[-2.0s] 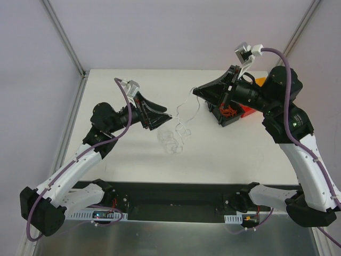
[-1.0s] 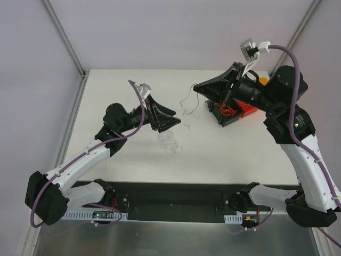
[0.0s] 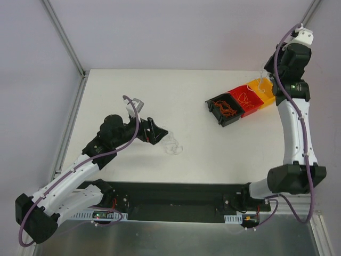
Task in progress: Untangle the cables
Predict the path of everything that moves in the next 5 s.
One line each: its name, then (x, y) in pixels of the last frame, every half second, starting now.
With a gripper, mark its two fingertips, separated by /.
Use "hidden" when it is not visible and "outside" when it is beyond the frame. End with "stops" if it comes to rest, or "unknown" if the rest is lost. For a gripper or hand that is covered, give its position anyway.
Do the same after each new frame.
thin white cable: (258, 82) (269, 87) (267, 88) (265, 88) stops
thin white cable: (171, 142) (171, 142) (171, 142) (171, 142) (170, 141) (168, 139) (169, 140) (172, 142) (174, 143) (176, 137) (173, 127)
thin white cable: (170, 141) (170, 141) (170, 141) (170, 141) (169, 140) (167, 138) (169, 139) (171, 142) (174, 144) (178, 146) (177, 146)
robot's left gripper: (154, 123)/(168, 131) (153, 125)/(168, 133) (153, 128)/(167, 135) (153, 133)/(167, 138) (148, 141)/(157, 139) (154, 147)/(161, 145) (154, 148)/(160, 146) (154, 148)/(161, 146) (162, 133)/(170, 138) (175, 122)/(180, 133) (177, 120)/(184, 127)
robot's right gripper: (272, 58)/(272, 58) (279, 68)/(279, 68) (269, 83)/(271, 84) (254, 88)/(264, 93) (183, 144)/(191, 143) (173, 154)/(177, 152) (172, 152)/(175, 151) (174, 151)/(174, 151) (177, 138)/(177, 138) (171, 117)/(171, 117) (168, 97)/(168, 97)

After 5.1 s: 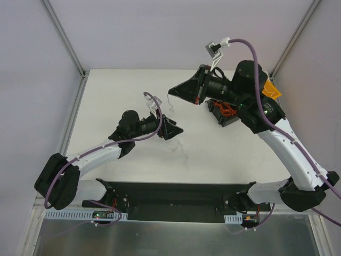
thin white cable: (173, 125) (177, 111) (183, 96) (193, 82) (216, 75) (219, 80) (217, 92) (216, 105) (181, 127) (187, 143) (188, 143)
thin white cable: (177, 146) (175, 146) (172, 146) (167, 145) (153, 141) (146, 137) (141, 135) (137, 133) stops
robot's left gripper: (176, 122)/(183, 129) (176, 130)/(182, 134) (168, 129)/(177, 131) (164, 132)/(170, 132) (149, 132)/(156, 129) (132, 130)/(145, 123) (123, 130)/(135, 122) (122, 129)/(134, 121) (129, 129)/(141, 125) (136, 131)/(149, 131) (133, 131)/(146, 131)
robot's right gripper: (169, 91)/(169, 91) (171, 65)/(171, 65) (204, 26)/(204, 26) outside outside outside outside (303, 25)/(303, 25) (210, 96)/(210, 96) (173, 138)/(182, 128) (153, 141)/(160, 131)

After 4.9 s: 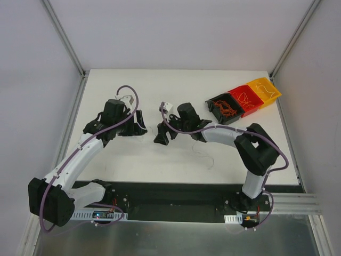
thin white cable: (188, 144) (193, 137) (201, 148) (205, 157) (200, 159) (200, 159) (200, 159) (200, 159) (200, 160) (208, 131) (242, 96)
robot's left gripper: (133, 130)/(146, 130) (127, 130)/(144, 130) (122, 134)/(140, 131) (136, 114)/(152, 115) (147, 104)/(161, 106) (145, 111)/(160, 113) (145, 111)/(160, 113) (145, 111)/(160, 113) (145, 111)/(160, 113) (146, 111)/(161, 114) (149, 111)/(162, 114)
robot's right gripper: (154, 141)/(161, 131) (172, 121)/(172, 121) (194, 113)/(194, 113) (201, 154)/(201, 154) (202, 156)/(211, 155) (198, 156)/(208, 151) (197, 156)/(204, 150) (197, 161)/(204, 154) (204, 158)/(204, 158) (216, 126)/(216, 126) (257, 82)/(257, 82)

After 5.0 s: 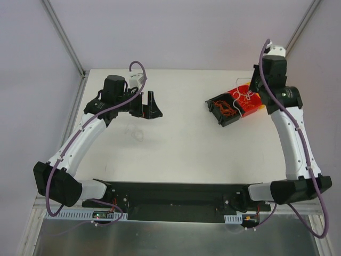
thin white cable: (242, 96) (270, 76) (271, 86) (267, 91) stops
thin white cable: (135, 132) (135, 132) (135, 132) (135, 132) (135, 132) (135, 132) (135, 132) (136, 132) (136, 133) (138, 131) (152, 117)
robot's left gripper: (149, 111)/(163, 114) (150, 111)/(164, 115) (150, 111)/(164, 115) (150, 111)/(164, 115) (150, 112)/(164, 115) (150, 112)/(164, 115) (150, 111)/(164, 115) (138, 112)/(152, 110) (130, 124)/(139, 116) (139, 121)/(140, 120) (153, 107)/(153, 106)
robot's right gripper: (256, 82)/(256, 82) (294, 57)/(294, 57) (282, 67)/(282, 67) (269, 84)/(269, 84) (268, 91)/(268, 91) (265, 94)/(266, 95) (267, 80)/(276, 86) (202, 111)/(213, 112) (170, 143)/(181, 140) (158, 141)/(168, 138) (165, 127)/(176, 127)

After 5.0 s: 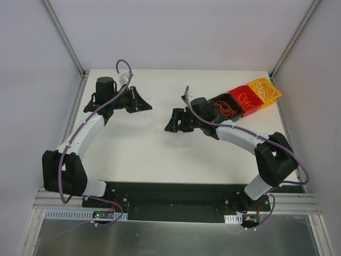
thin white cable: (152, 117) (158, 116) (159, 116) (158, 112) (159, 106) (169, 101) (171, 100) (173, 135) (176, 145) (185, 145) (190, 144)
robot's left gripper: (151, 106)/(152, 106) (157, 105)/(157, 105) (157, 105)/(157, 106) (157, 105)/(158, 105) (148, 80)/(148, 80) (151, 72)/(151, 72) (138, 67)/(138, 67) (179, 117)/(179, 117) (180, 138)/(184, 138) (150, 113)/(163, 115) (146, 109)/(160, 113)
robot's right gripper: (165, 130)/(175, 129) (161, 126)/(170, 126) (158, 126)/(165, 125) (159, 129)/(162, 129) (172, 139)/(175, 139) (190, 139)/(199, 140) (204, 136)/(213, 139) (202, 139)/(214, 141) (200, 144)/(211, 145) (192, 144)/(205, 142) (183, 138)/(197, 133)

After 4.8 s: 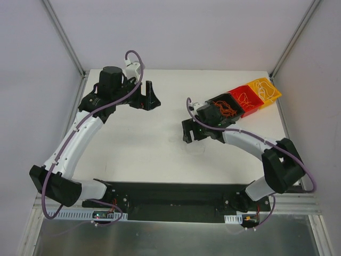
thin white cable: (190, 144) (191, 145) (191, 145) (192, 145) (193, 143) (200, 137) (227, 118) (254, 99) (269, 87) stops
robot's left gripper: (146, 99)/(160, 103) (146, 112)/(160, 116) (146, 112)/(160, 116) (146, 112)/(160, 116) (146, 113)/(159, 117) (147, 113)/(160, 117) (147, 113)/(160, 117) (148, 113)/(161, 117) stops
robot's right gripper: (184, 139)/(197, 134) (178, 141)/(191, 135) (171, 143)/(183, 137) (170, 145)/(182, 139) (167, 139)/(179, 137) (182, 139)/(182, 139) (205, 110)/(205, 110) (253, 60)/(253, 60) (289, 17)/(289, 17) (294, 18)/(294, 18) (301, 19)/(301, 19)

